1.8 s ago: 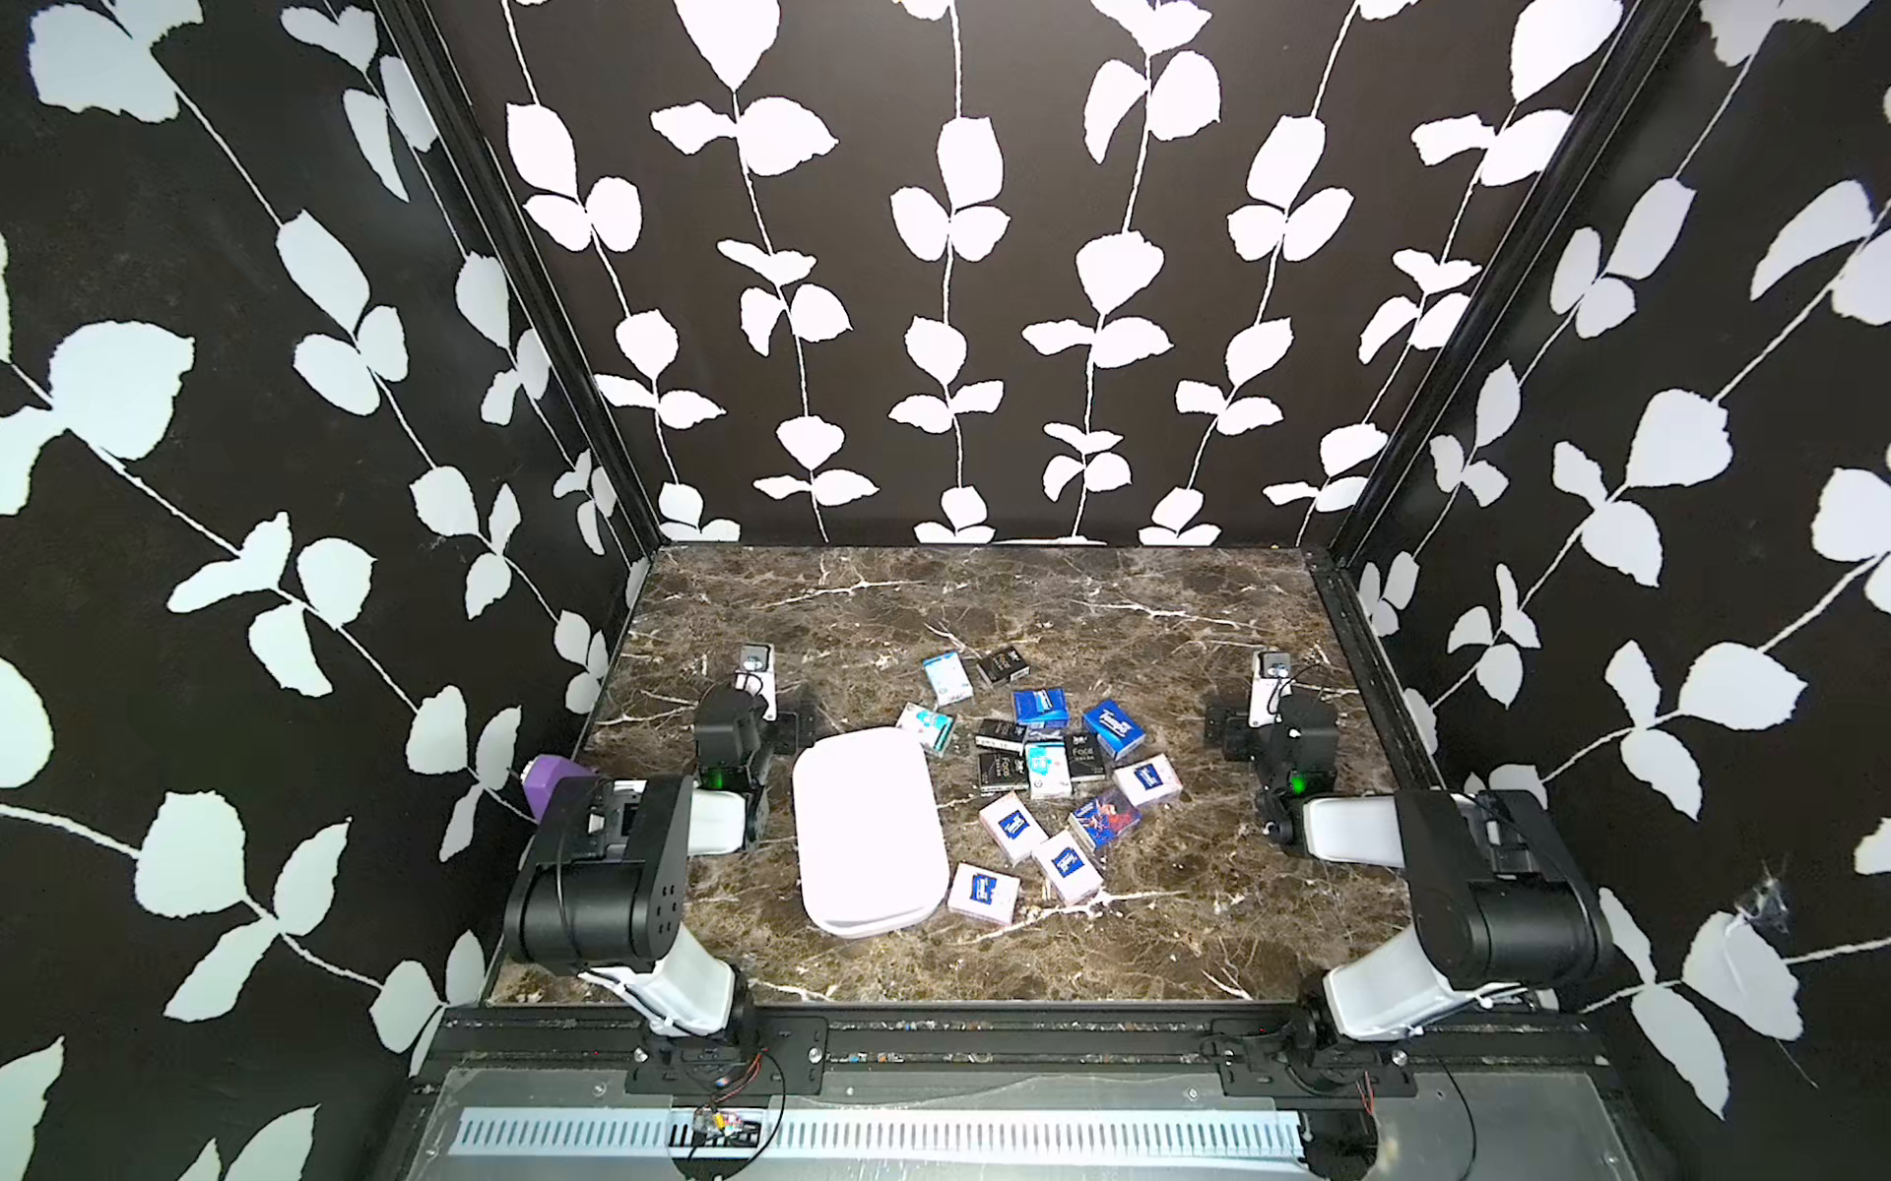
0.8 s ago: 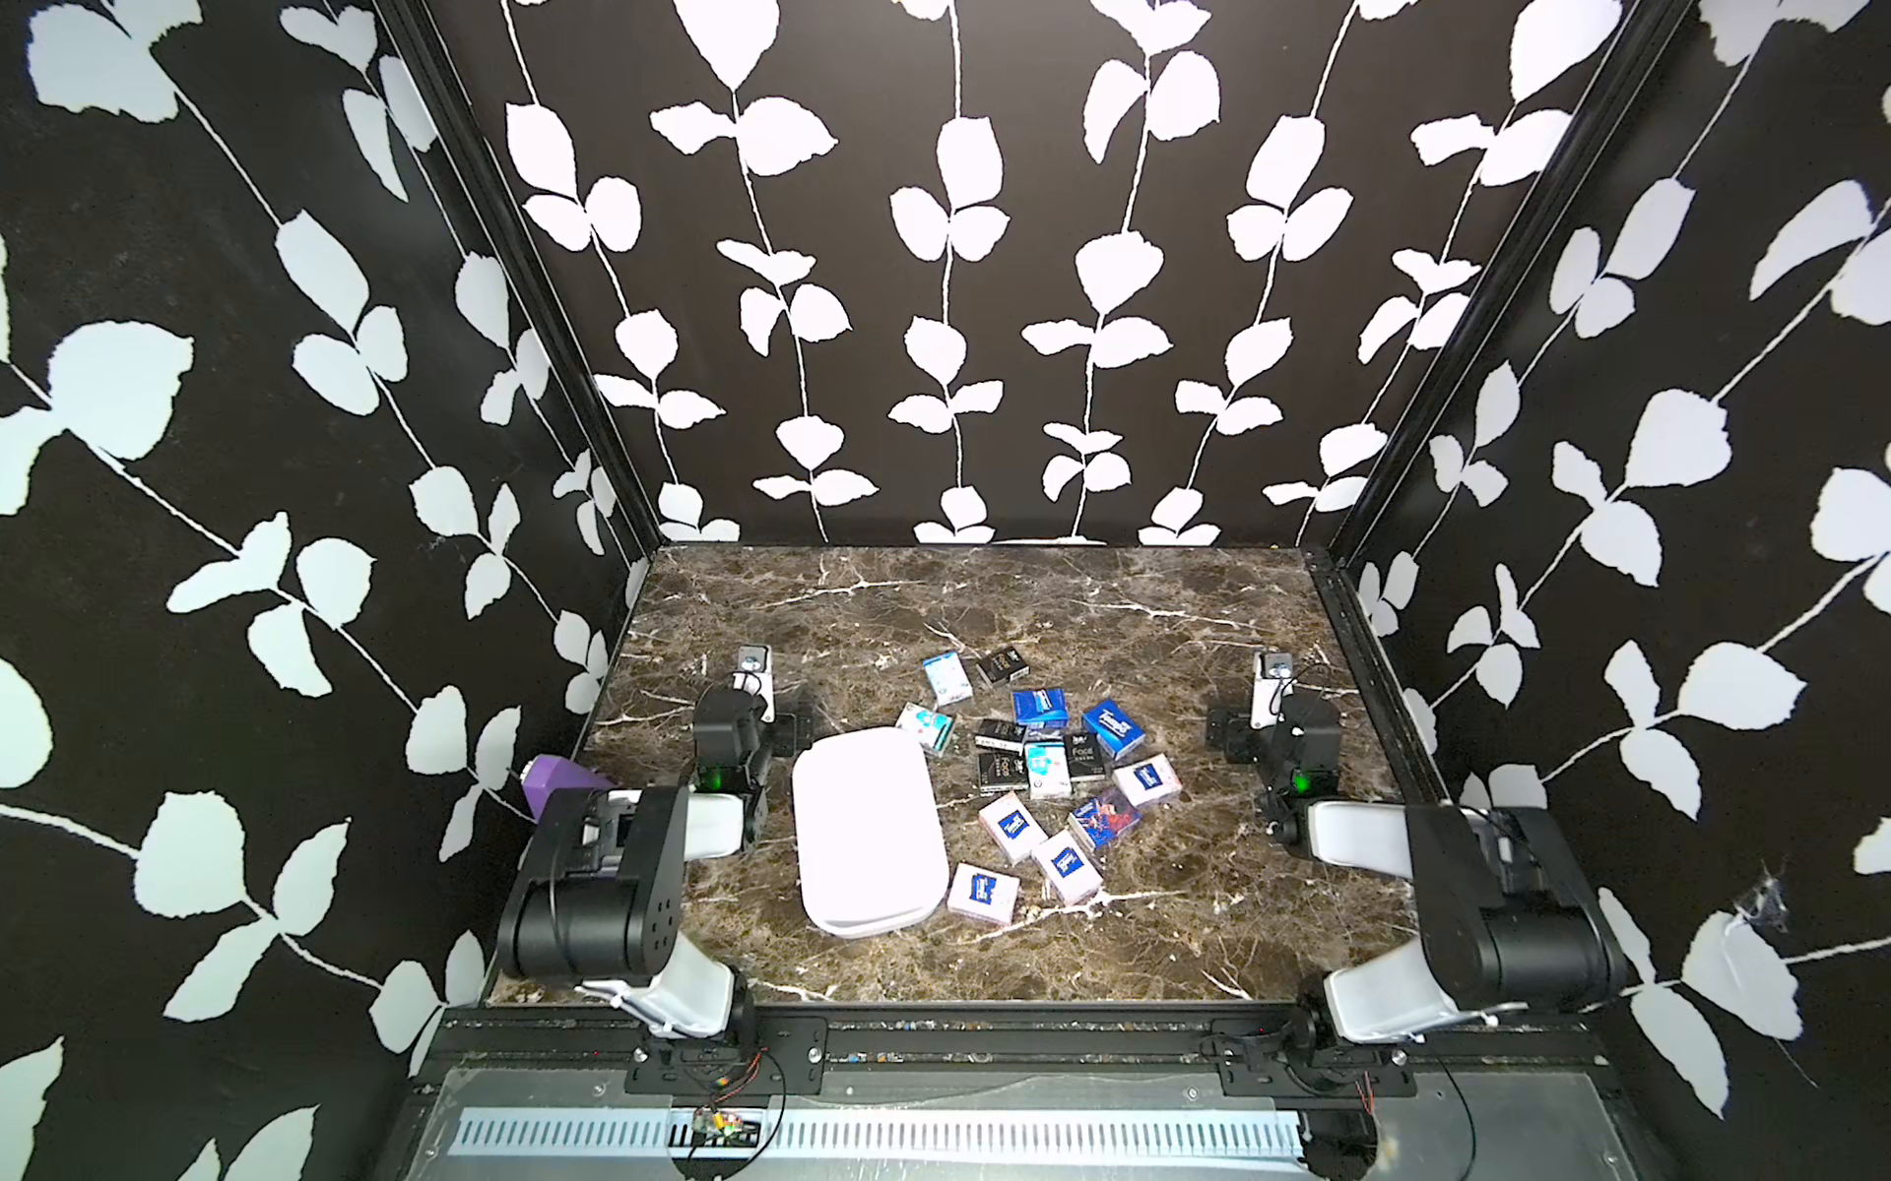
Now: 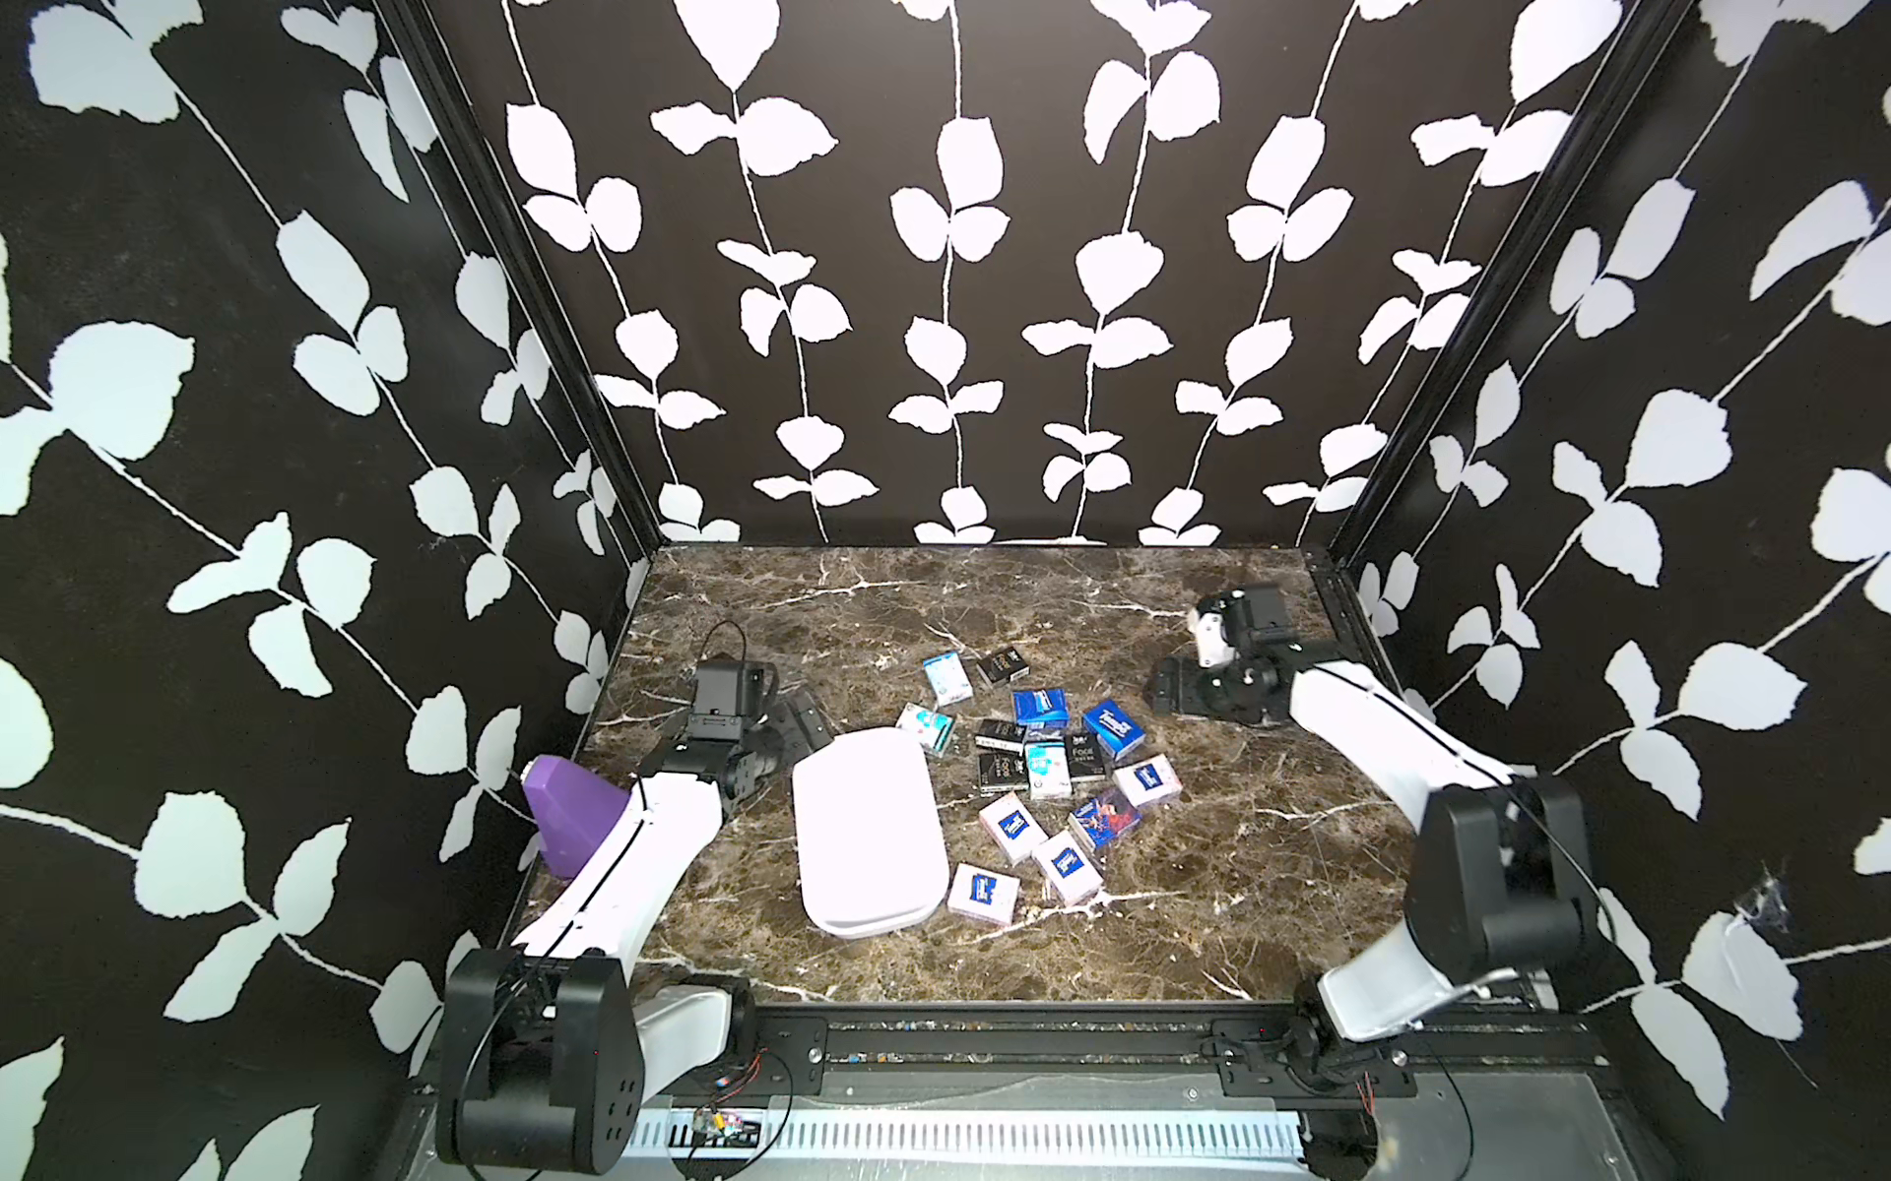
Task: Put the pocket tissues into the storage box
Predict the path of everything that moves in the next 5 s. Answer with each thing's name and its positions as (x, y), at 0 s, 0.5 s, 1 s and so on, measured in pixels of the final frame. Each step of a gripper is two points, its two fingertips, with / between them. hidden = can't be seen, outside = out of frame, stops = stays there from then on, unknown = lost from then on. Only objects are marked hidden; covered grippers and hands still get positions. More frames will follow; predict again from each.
white storage box: (869, 830) (874, 830) (879, 830) (897, 828) stops
dark blue tissue pack: (1114, 726) (1115, 728) (1116, 729) (1120, 731) (1114, 719) (1047, 728) (945, 760) (882, 779) stops
left gripper: (821, 735)/(830, 729) (840, 761)/(849, 754) (858, 787)/(867, 778) (881, 787)/(890, 778) (880, 779)/(889, 771) (862, 787)/(871, 778) (846, 799)/(855, 790) (838, 807)/(846, 798) (841, 808)/(850, 799) (860, 795)/(869, 786) (872, 785)/(880, 777)
right gripper: (1152, 709)/(1158, 664) (1128, 720)/(1151, 685) (1103, 731)/(1143, 706) (1098, 737)/(1142, 719) (1094, 721)/(1133, 712) (1027, 728)/(1065, 724) (926, 760)/(965, 761) (864, 772)/(906, 775) (861, 752)/(911, 757) (984, 753)/(1026, 771) (1100, 762)/(1145, 810)

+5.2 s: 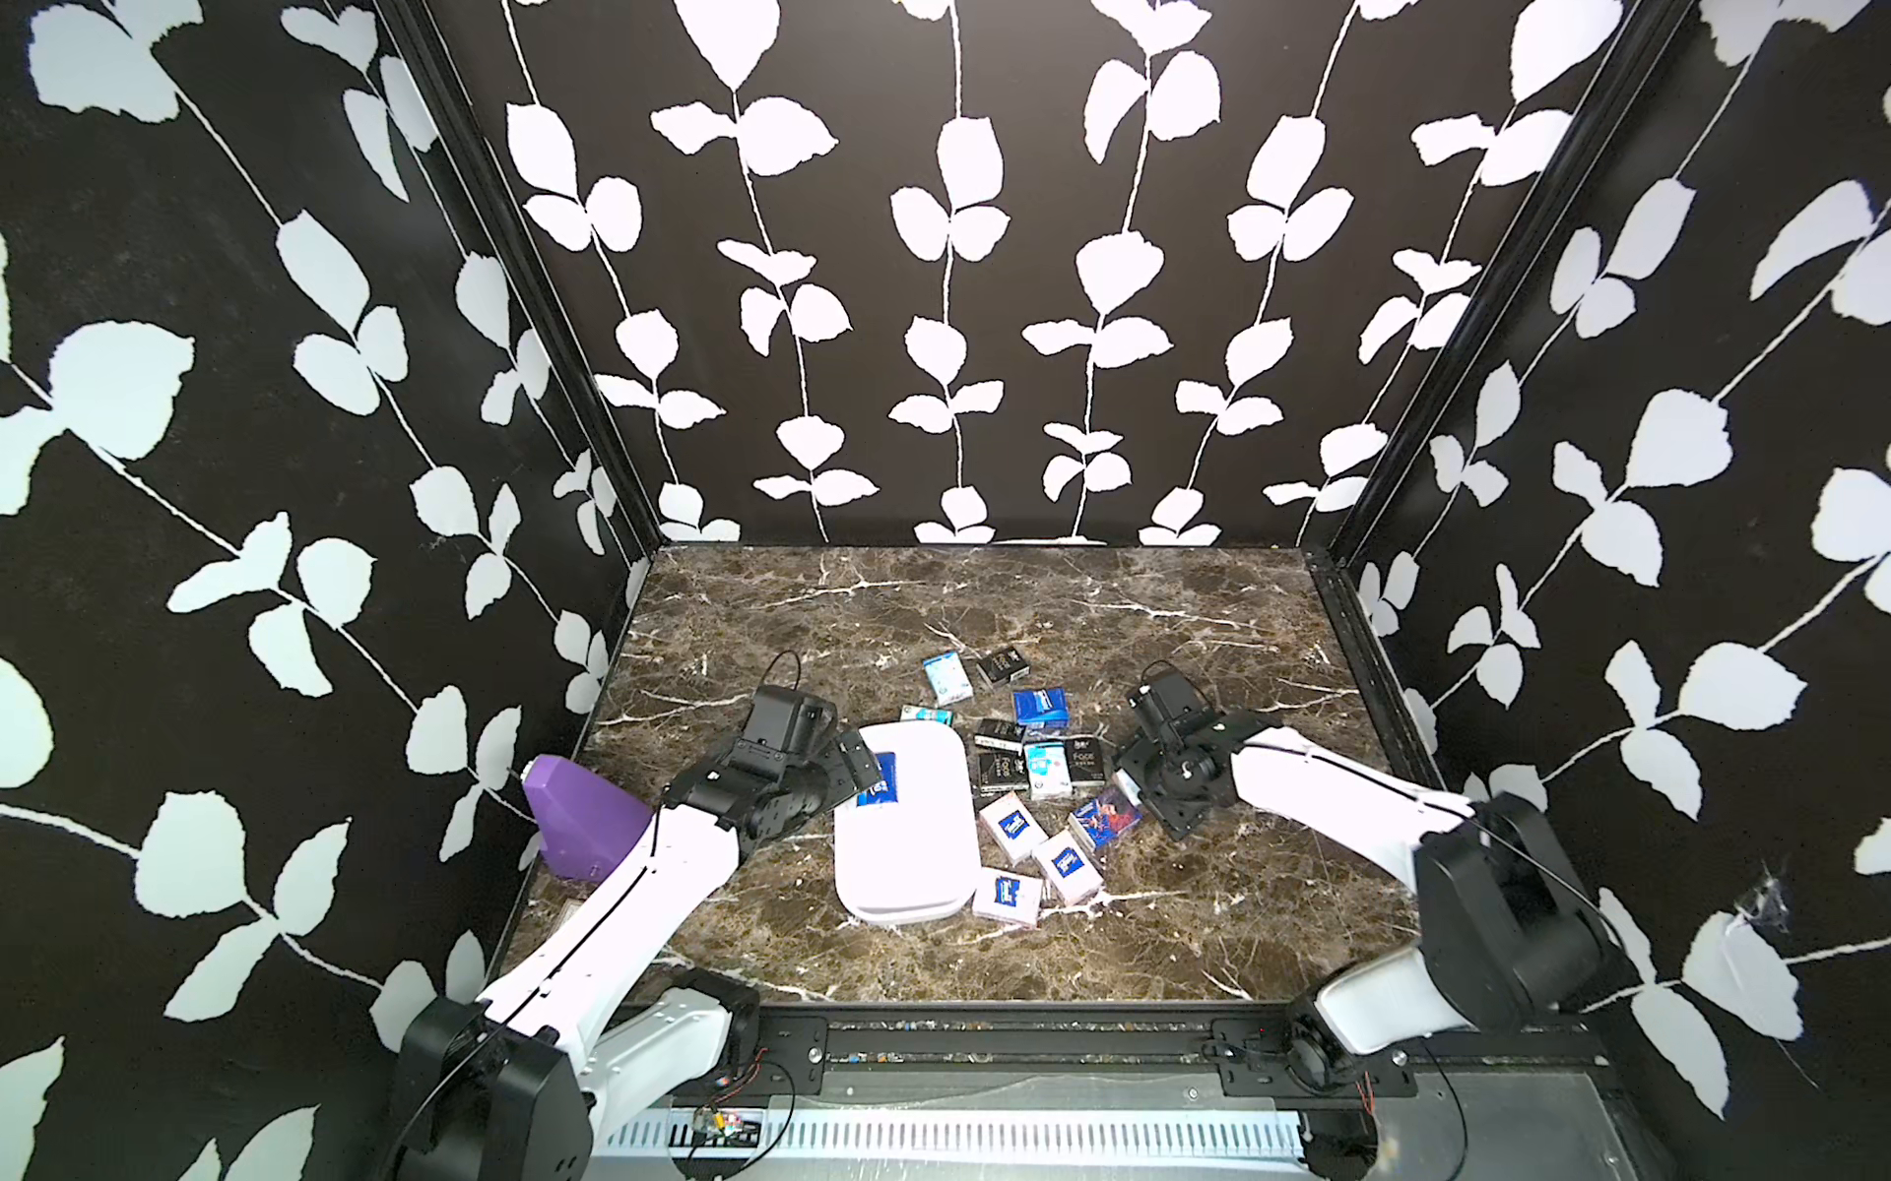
white tissue pack with blue logo: (1146, 782) (1144, 780) (1141, 773) (1121, 749) (996, 729) (934, 753) (931, 762) (915, 765) stops
left gripper: (872, 785)/(880, 777) (857, 798)/(866, 789) (851, 803)/(860, 794) (848, 797)/(857, 788) (833, 782)/(842, 774) (821, 785)/(830, 777) (816, 800)/(824, 791) (816, 807)/(824, 798) (819, 805)/(828, 797) (835, 793)/(844, 784) (858, 777)/(867, 768)
right gripper: (1123, 765)/(1173, 827) (1127, 763)/(1165, 812) (1129, 755)/(1159, 796) (1106, 733)/(1139, 765) (978, 720)/(1013, 735) (907, 753)/(951, 753) (904, 765)/(949, 762) (892, 767)/(938, 764) (886, 749)/(938, 746) (945, 756)/(1000, 751) (1035, 828)/(1089, 814)

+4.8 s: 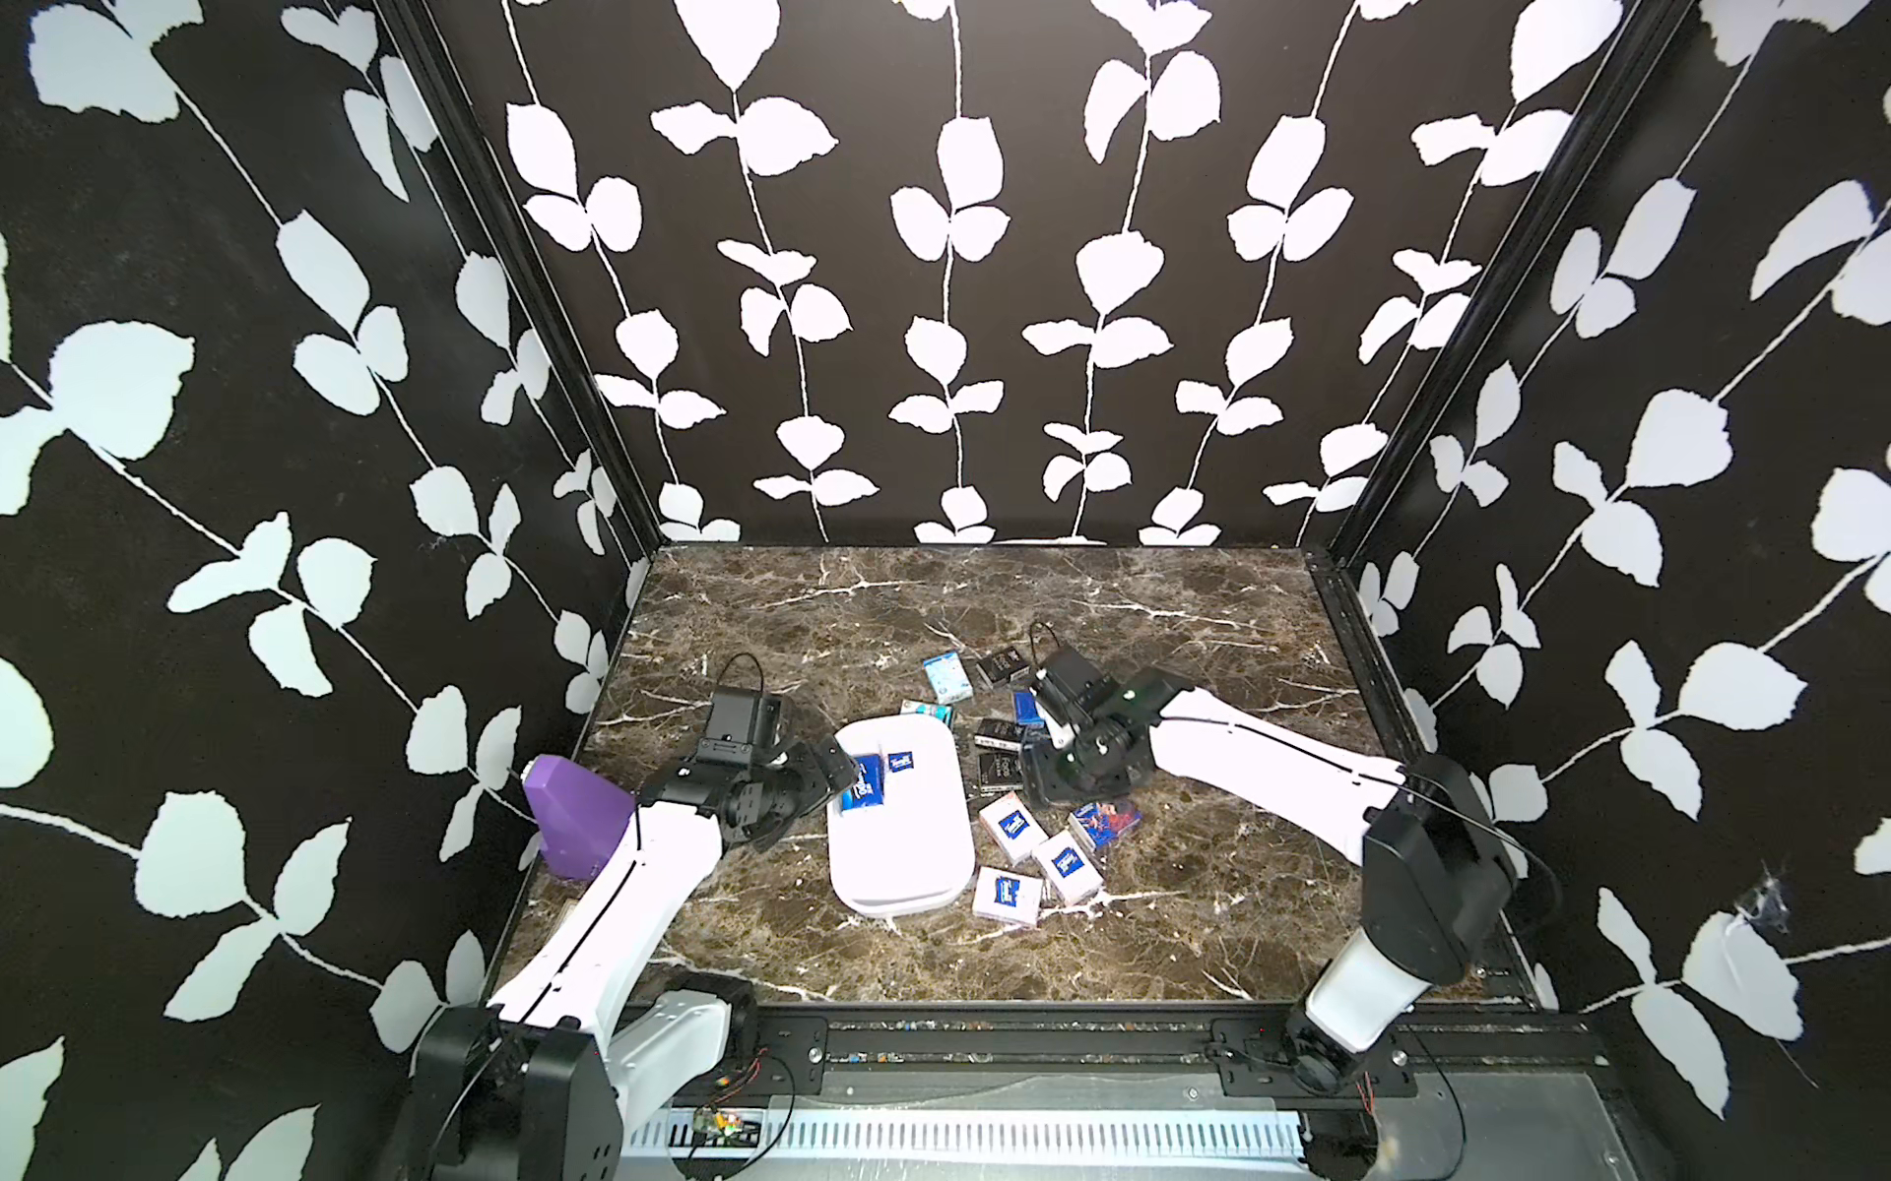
white tissue pack with blue logo: (1067, 868) (1067, 868) (1072, 868) (1075, 856) (969, 762) (928, 753) (926, 753) (925, 753) (929, 760) (937, 769) (940, 771)
right gripper: (1028, 800)/(1081, 791) (1046, 871)/(1099, 847) (1054, 873)/(1097, 853) (1058, 862)/(1096, 844) (949, 759)/(987, 756) (907, 747)/(949, 744) (903, 745)/(947, 742) (896, 736)/(945, 731) (887, 735)/(944, 730) (893, 752)/(950, 747) (901, 768)/(957, 762)

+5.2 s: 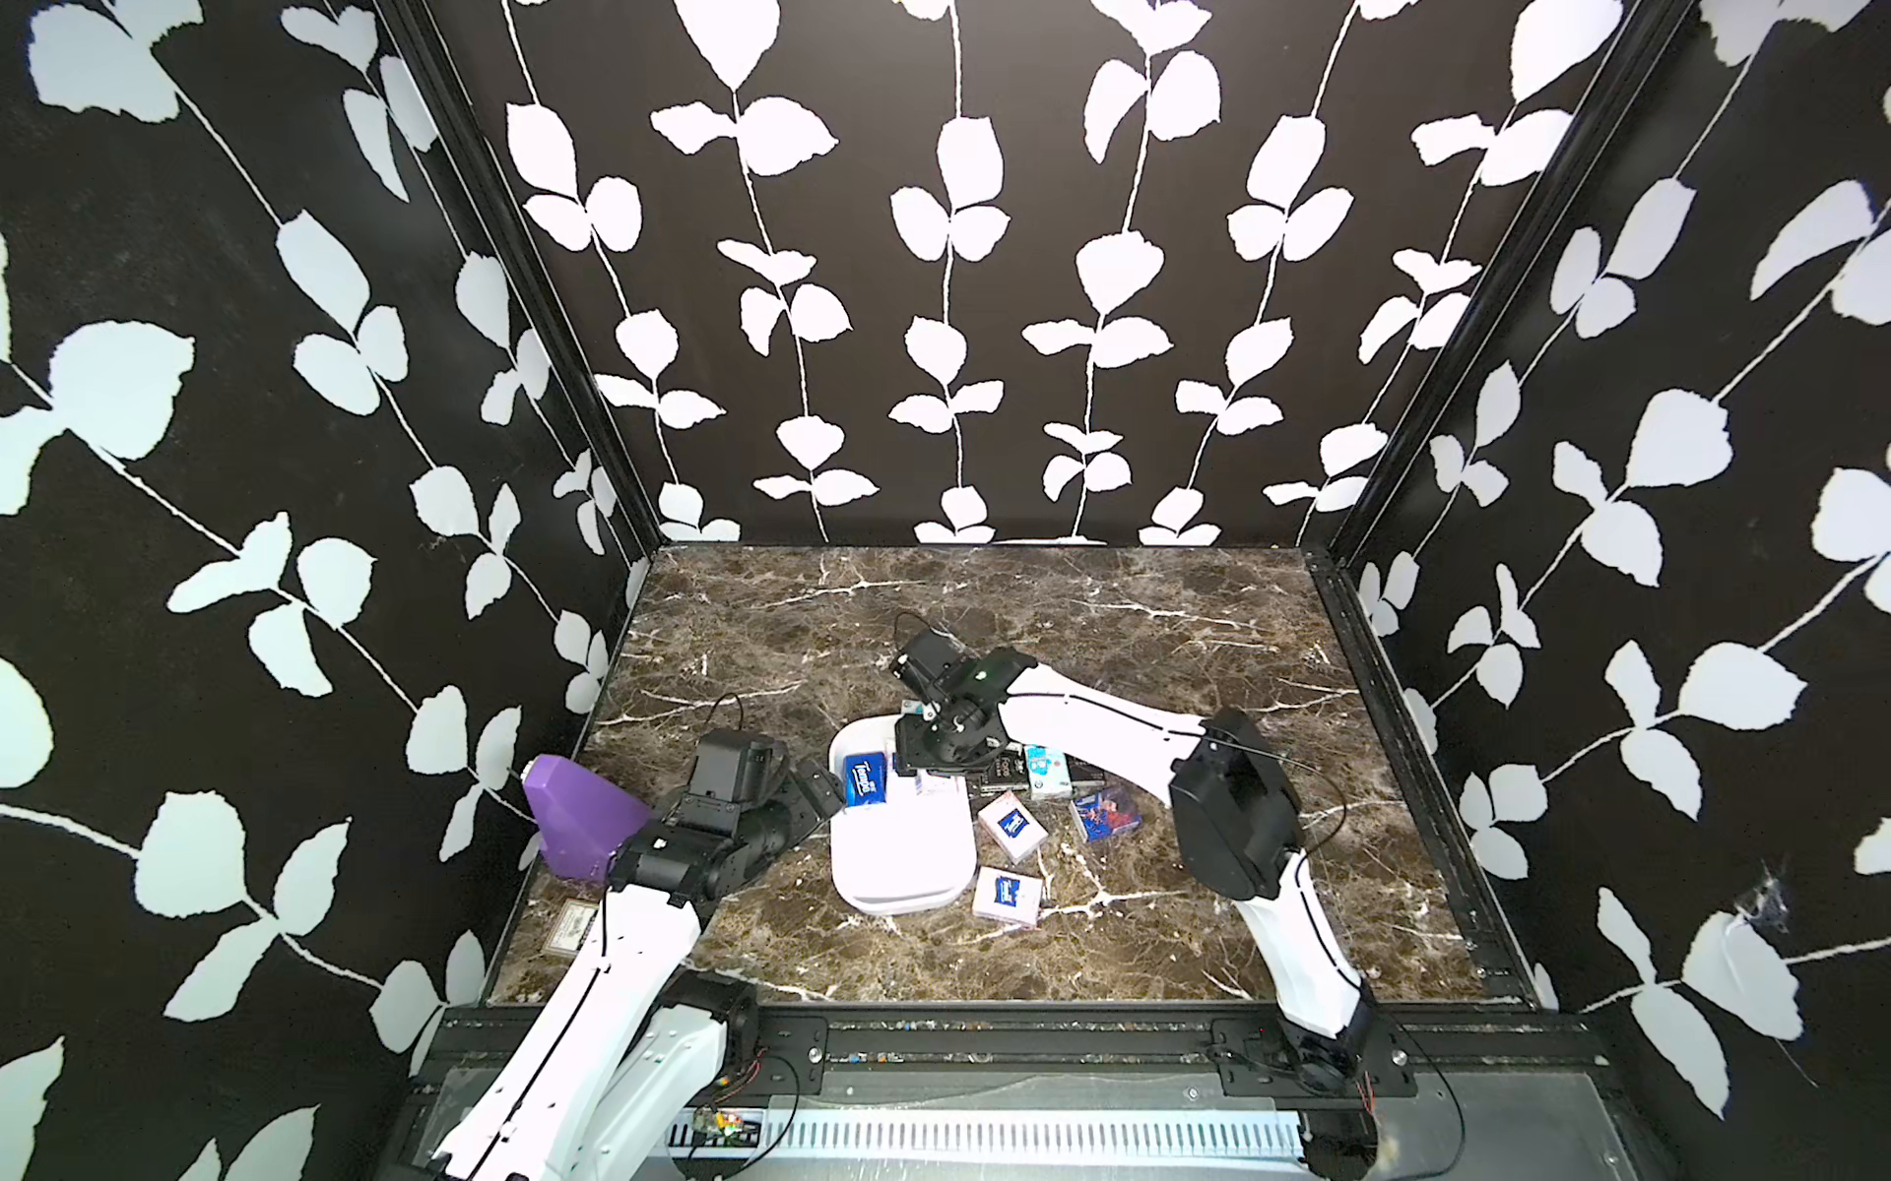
red and blue tissue pack: (1108, 815) (1108, 815) (1108, 815) (1108, 815) (1105, 812) (1102, 809) (1102, 806) (1045, 770) (908, 788) (884, 824) (873, 826)
right gripper: (901, 774)/(957, 768) (889, 756)/(949, 753) (969, 740)/(1021, 751) (1087, 779)/(1132, 830) (1084, 785)/(1123, 841) (1084, 788)/(1117, 839) (1087, 785)/(1120, 833) (1031, 755)/(1064, 786) (897, 773)/(920, 797) (878, 806)/(898, 833) (891, 810)/(917, 831)

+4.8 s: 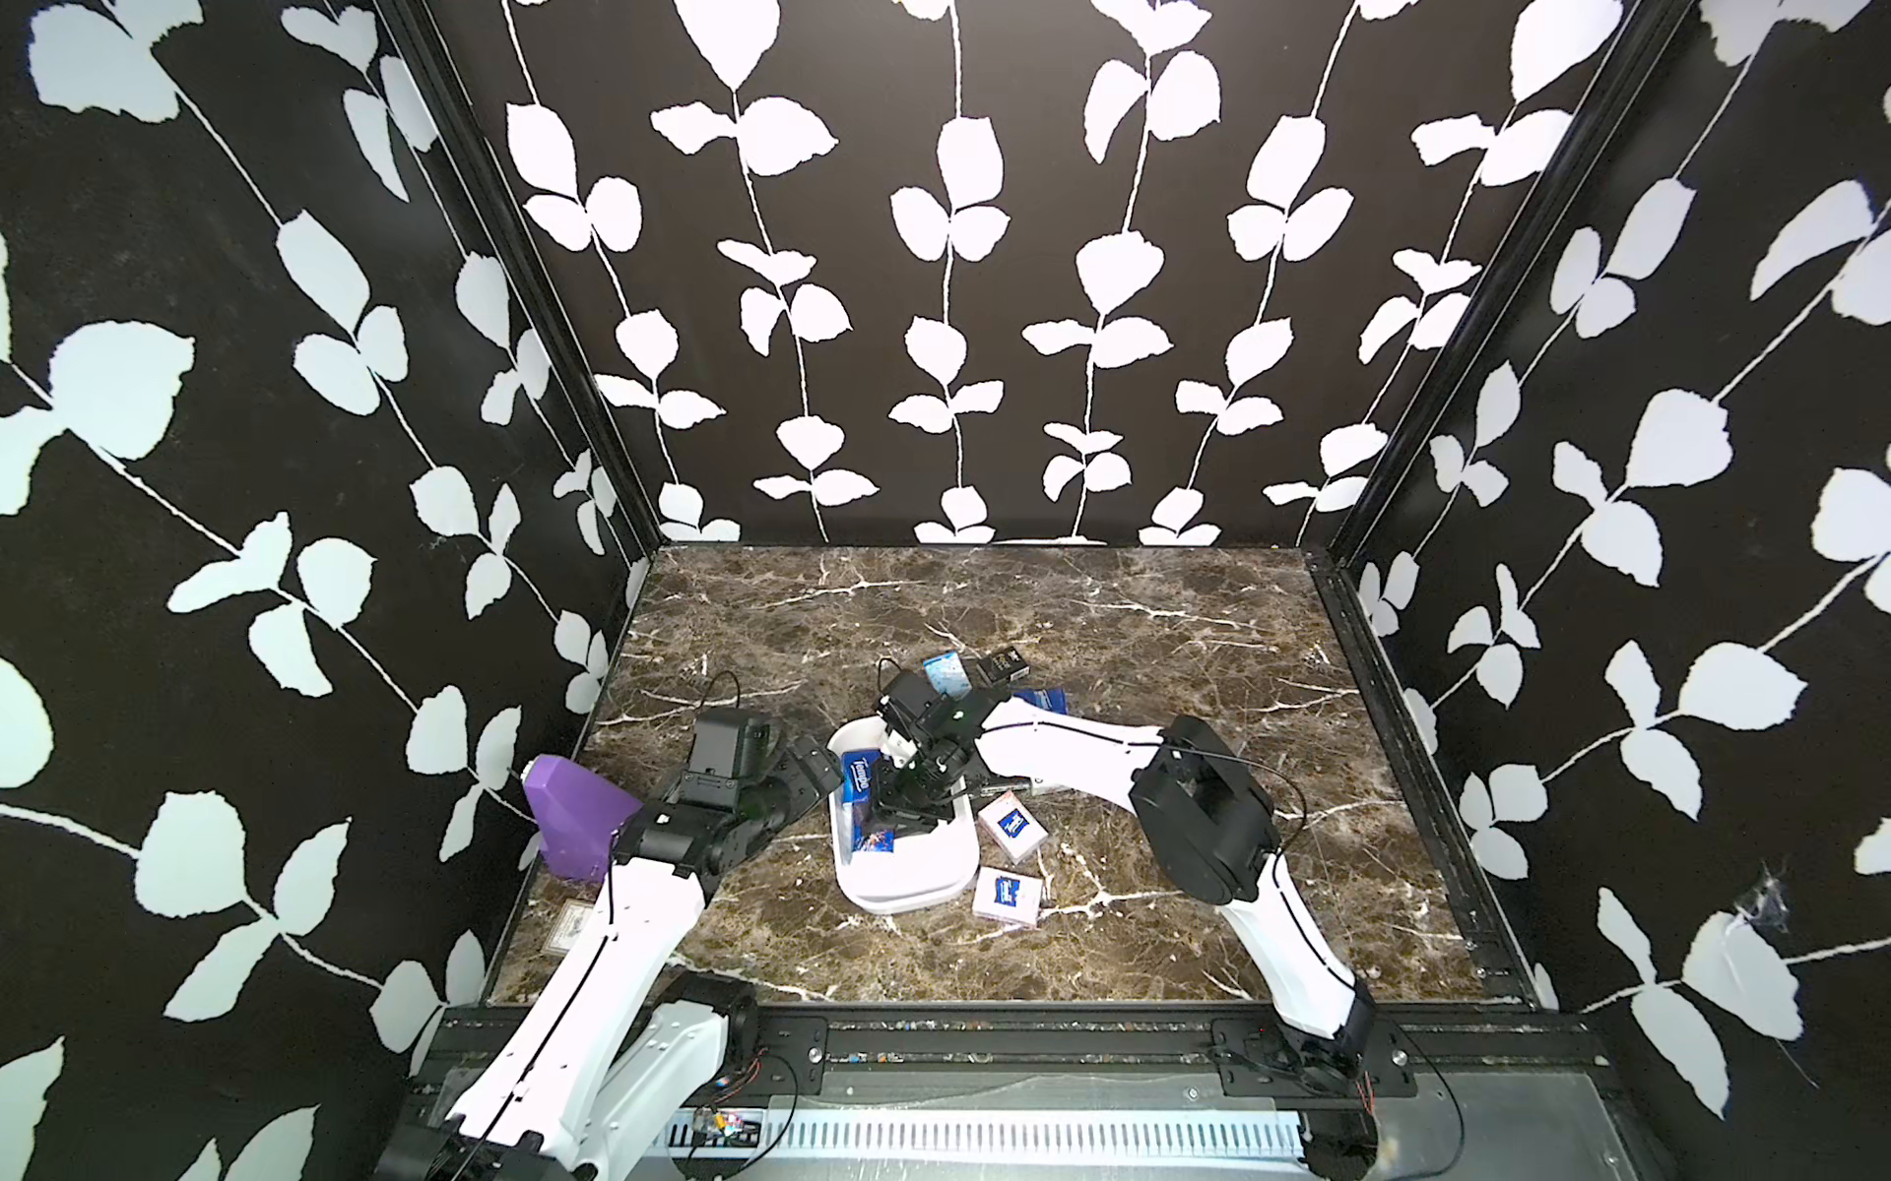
white tissue pack with blue logo: (1008, 895) (1008, 895) (1008, 895) (1008, 895) (1008, 895) (1009, 898) (1016, 901) hidden (921, 816) stops
right gripper: (869, 806)/(889, 836) (925, 817)/(959, 823) (981, 827)/(1029, 811) (985, 861)/(1034, 866) (976, 892)/(1023, 925) (970, 893)/(1016, 928) (990, 896)/(1030, 927) (957, 858)/(992, 889) (893, 817)/(928, 833) (888, 812)/(936, 814) (885, 812)/(940, 811)

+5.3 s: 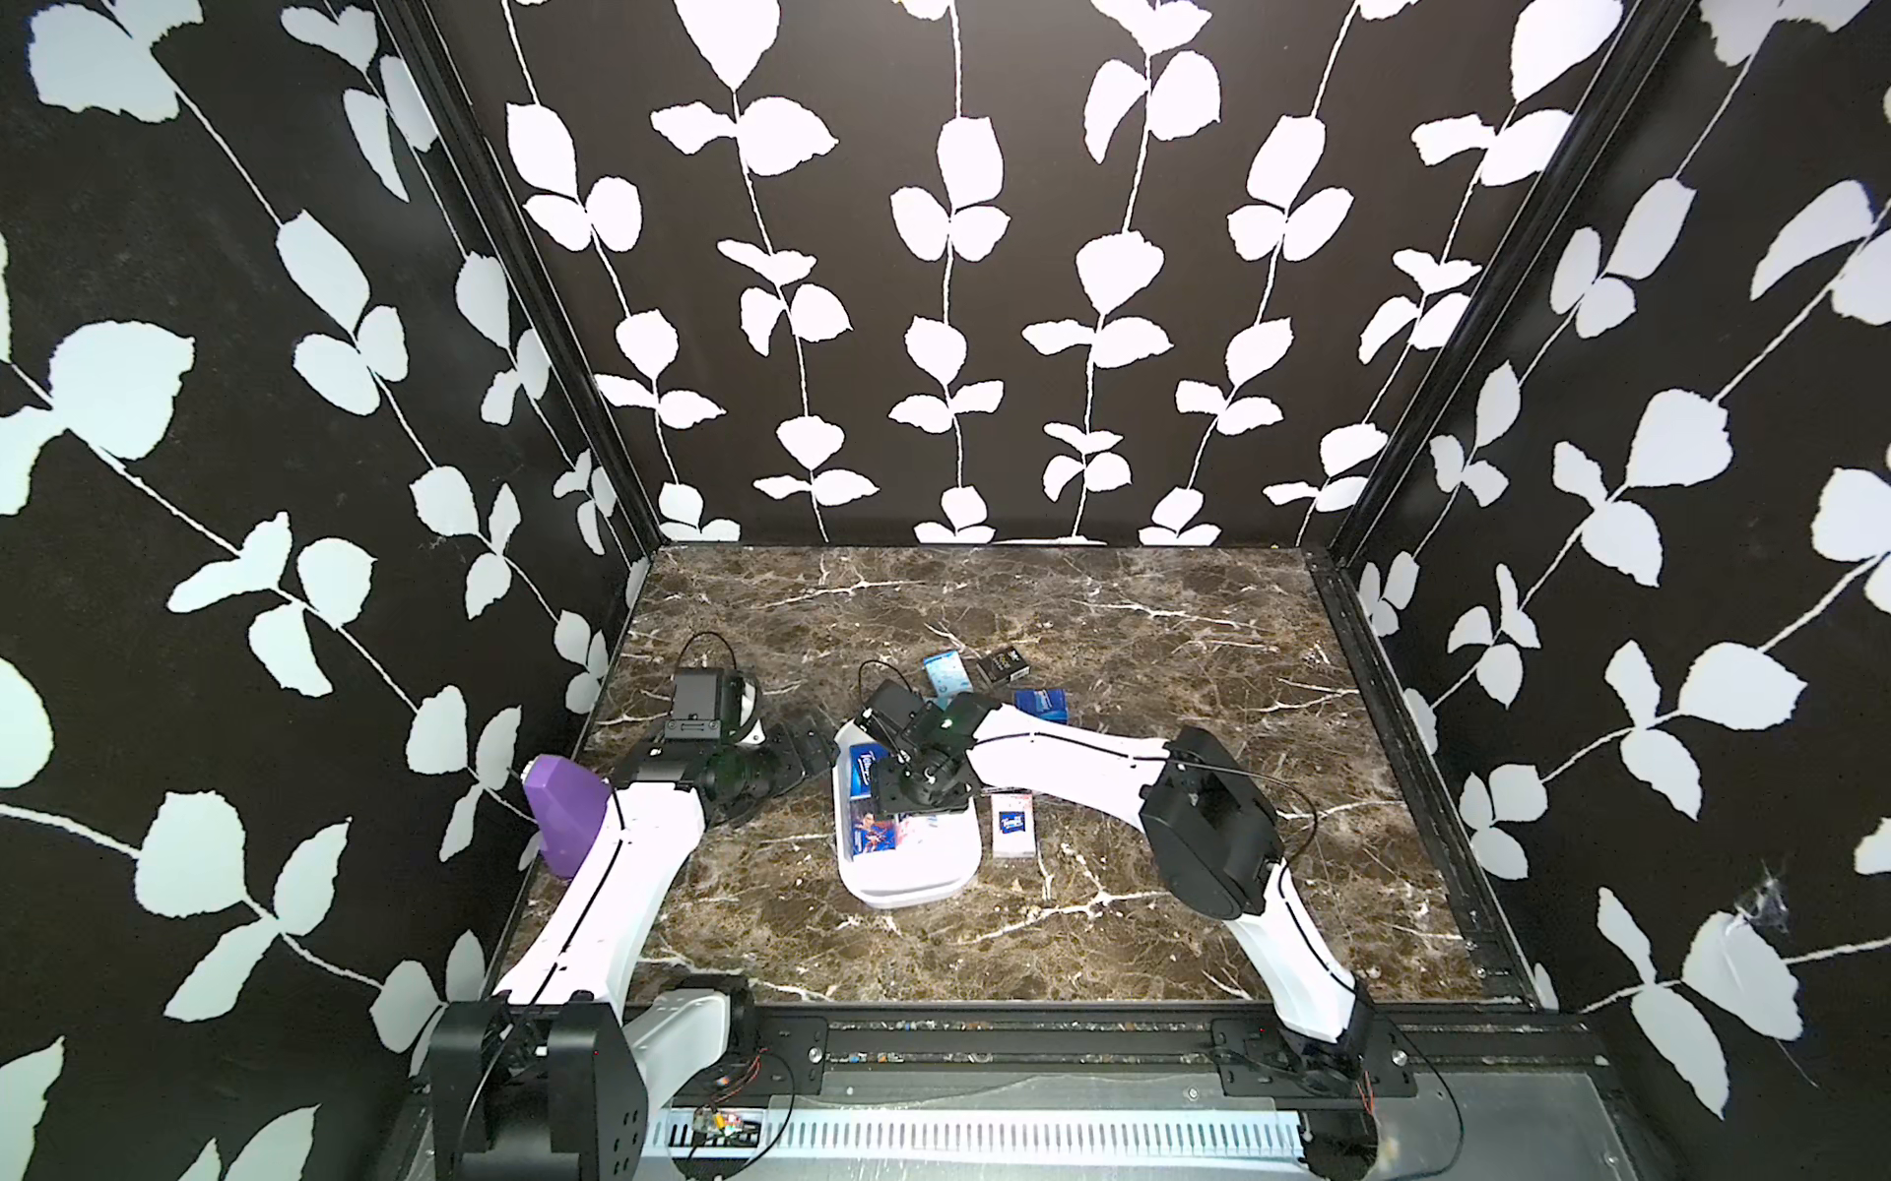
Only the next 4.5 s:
white tissue pack with blue logo: (1013, 827) (1013, 827) (1013, 827) (1013, 827) (1011, 827) (1013, 809) (938, 757) (871, 751) stops
left gripper: (833, 756)/(839, 747) (836, 756)/(842, 747) (842, 759)/(851, 750) (851, 759)/(860, 750) (851, 774)/(860, 765) (848, 771)/(857, 762) (830, 771)/(837, 762) (802, 772)/(809, 763) (798, 775)/(807, 766) (824, 762)/(833, 753)
right gripper: (883, 812)/(942, 809) (869, 782)/(931, 777) (978, 788)/(1037, 785) (975, 827)/(1043, 818) (984, 833)/(1034, 827) (987, 818)/(1034, 812) (916, 763)/(959, 760) (850, 757)/(892, 754) (844, 762)/(888, 759) (863, 735)/(912, 733)

